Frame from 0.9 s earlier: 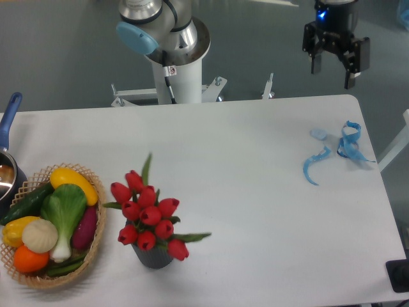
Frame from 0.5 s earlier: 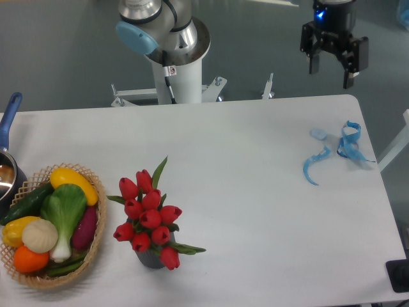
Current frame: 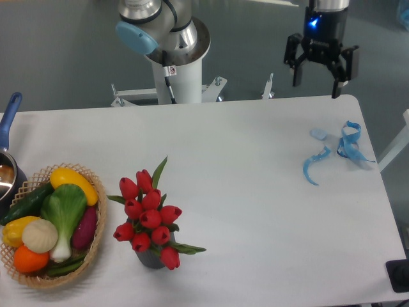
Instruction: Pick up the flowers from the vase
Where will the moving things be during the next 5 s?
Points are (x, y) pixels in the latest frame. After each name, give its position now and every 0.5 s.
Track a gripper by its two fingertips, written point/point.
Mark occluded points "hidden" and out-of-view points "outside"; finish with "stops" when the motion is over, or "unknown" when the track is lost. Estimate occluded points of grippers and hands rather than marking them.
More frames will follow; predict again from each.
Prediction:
red tulip bouquet: (150, 219) (150, 219) (150, 219) (150, 219) (150, 219) (150, 219) (150, 219) (150, 219) (150, 219) (157, 216) (150, 196)
gripper: (334, 96)/(298, 85) (284, 135)/(246, 120) (219, 173)/(188, 149) (197, 192)/(169, 164) (194, 216)/(165, 186) (188, 228)/(161, 197) (175, 233)/(150, 201) (162, 244)/(139, 210) (153, 240)/(140, 221) (160, 235)/(150, 222) (148, 218)/(137, 205)

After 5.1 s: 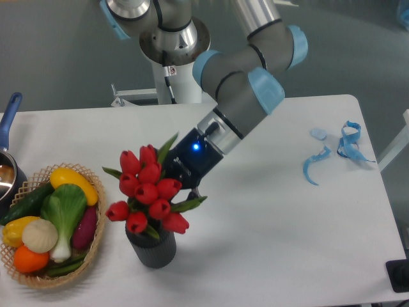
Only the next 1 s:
red tulip bouquet: (150, 193) (171, 173) (192, 153)
gripper: (146, 215)/(134, 202) (143, 198)/(130, 184) (162, 189)/(145, 175)

